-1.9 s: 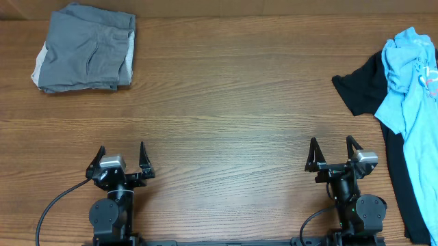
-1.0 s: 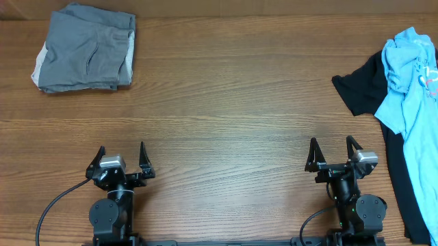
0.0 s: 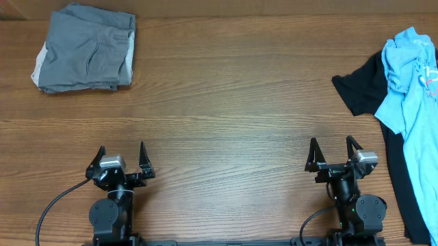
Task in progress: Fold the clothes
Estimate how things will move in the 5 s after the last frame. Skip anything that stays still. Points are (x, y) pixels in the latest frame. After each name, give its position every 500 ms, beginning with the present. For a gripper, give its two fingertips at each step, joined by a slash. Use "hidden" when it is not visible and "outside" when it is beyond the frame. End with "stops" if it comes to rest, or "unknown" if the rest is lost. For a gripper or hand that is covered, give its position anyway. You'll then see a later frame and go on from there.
robot's right gripper: (313, 139)/(347, 137) (313, 139)/(347, 137) (313, 139)/(347, 137) (313, 139)/(347, 137) (313, 139)/(347, 137) (310, 140)/(343, 137) (290, 155)/(307, 143) (299, 152)/(318, 136) (334, 69)/(365, 81) (396, 57)/(425, 79) (395, 78)/(430, 87)

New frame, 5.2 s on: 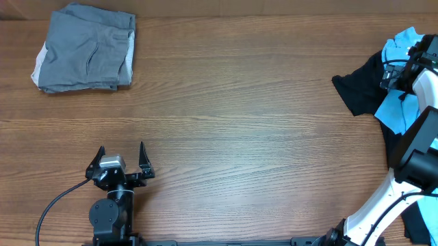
light blue t-shirt: (416, 112) (416, 112) (416, 112) (414, 109) (399, 92) (342, 103) (275, 120) (233, 130) (230, 130) stops
robot's right gripper: (391, 81)/(425, 88) (386, 85)/(410, 88) (397, 82)/(405, 85) (405, 77)/(406, 77) (403, 41)/(404, 41) (283, 38)/(284, 38) (189, 91)/(190, 91) (152, 119)/(168, 116) (242, 82)/(272, 87) (326, 110)/(358, 131) (311, 143)/(335, 162)

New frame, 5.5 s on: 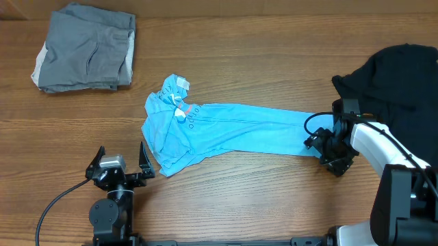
robot's left gripper: (105, 148)/(141, 143) (105, 148)/(141, 143) (105, 148)/(141, 143) (105, 148)/(141, 143) (105, 148)/(141, 143) (105, 148)/(141, 143) (110, 147)/(145, 143) (135, 147)/(164, 148) (132, 164)/(164, 157) (137, 166)/(166, 154) (149, 157)/(179, 149)
robot's right gripper: (309, 149)/(329, 169) (316, 151)/(331, 165) (324, 154)/(329, 159) (331, 160)/(331, 160) (341, 161)/(341, 161) (340, 162)/(340, 162) (342, 162)/(342, 163) (342, 161)/(342, 163) stops

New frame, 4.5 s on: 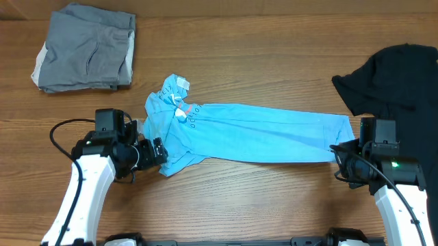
light blue t-shirt: (234, 133) (234, 133) (234, 133) (235, 134) (235, 134) (235, 134) (235, 134) (236, 134) (237, 135) (239, 140) (240, 148)
robot's left gripper: (137, 166)/(166, 154) (149, 157)/(179, 149) (137, 160)/(167, 149) (149, 155)/(157, 153) (153, 154)/(153, 154) (153, 155)/(153, 155) (153, 158)/(153, 158) (153, 158)/(153, 158) (153, 159)/(153, 159) (145, 166)/(145, 166) (135, 167)/(136, 166)
robot's right gripper: (341, 159)/(342, 161) (341, 158)/(343, 161) (342, 158)/(343, 161) (342, 157)/(343, 161) (339, 151)/(345, 166) (328, 145)/(341, 172) (323, 157)/(332, 177) (320, 163)/(328, 182) (324, 173)/(327, 179) (337, 172)/(337, 174) (355, 167)/(355, 167)

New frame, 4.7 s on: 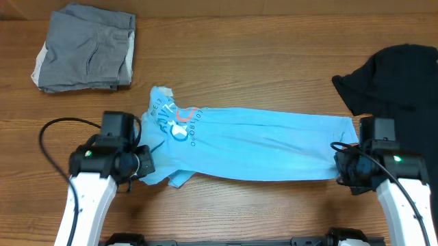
light blue t-shirt: (239, 142) (241, 152) (236, 174) (233, 179) (233, 129) (229, 118) (225, 107) stops
robot's left gripper: (141, 167)/(141, 167) (125, 160)/(125, 160) (87, 178)/(87, 178) (63, 124)/(63, 124) (133, 14)/(134, 14) (115, 28)/(151, 19) (112, 85)/(151, 74) (119, 122)/(158, 111) (160, 177)/(194, 168) (170, 187)/(195, 180) (173, 185)/(196, 180)
robot's right gripper: (343, 170)/(344, 171) (368, 162)/(368, 162) (398, 151)/(398, 151) (409, 104)/(409, 104) (363, 24)/(363, 24) (346, 17)/(371, 46) (343, 62)/(370, 90) (349, 84)/(378, 113) (347, 100)/(376, 128) (340, 110)/(368, 136) (338, 113)/(365, 139)

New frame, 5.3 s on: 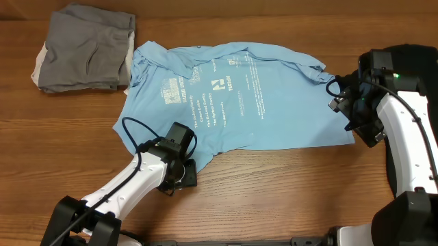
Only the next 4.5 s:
light blue t-shirt: (224, 105) (224, 105) (224, 105) (224, 105) (224, 105) (224, 105) (224, 105) (224, 105) (226, 111) (225, 127)
robot's left gripper: (178, 184)/(192, 181) (185, 183)/(185, 183) (185, 182)/(185, 182) (185, 182)/(185, 182) (185, 182)/(185, 182) (185, 182)/(185, 182) (184, 182)/(186, 182) (184, 182)/(186, 182) (180, 190)/(180, 190) (172, 204)/(172, 204)
robot's right gripper: (338, 112)/(365, 138) (344, 109)/(369, 136) (343, 117)/(365, 139) (338, 119)/(360, 141) (340, 124)/(360, 143) (344, 126)/(362, 144) (341, 129)/(357, 145) (343, 131)/(352, 139) (349, 145)/(349, 145) (359, 147)/(359, 147)

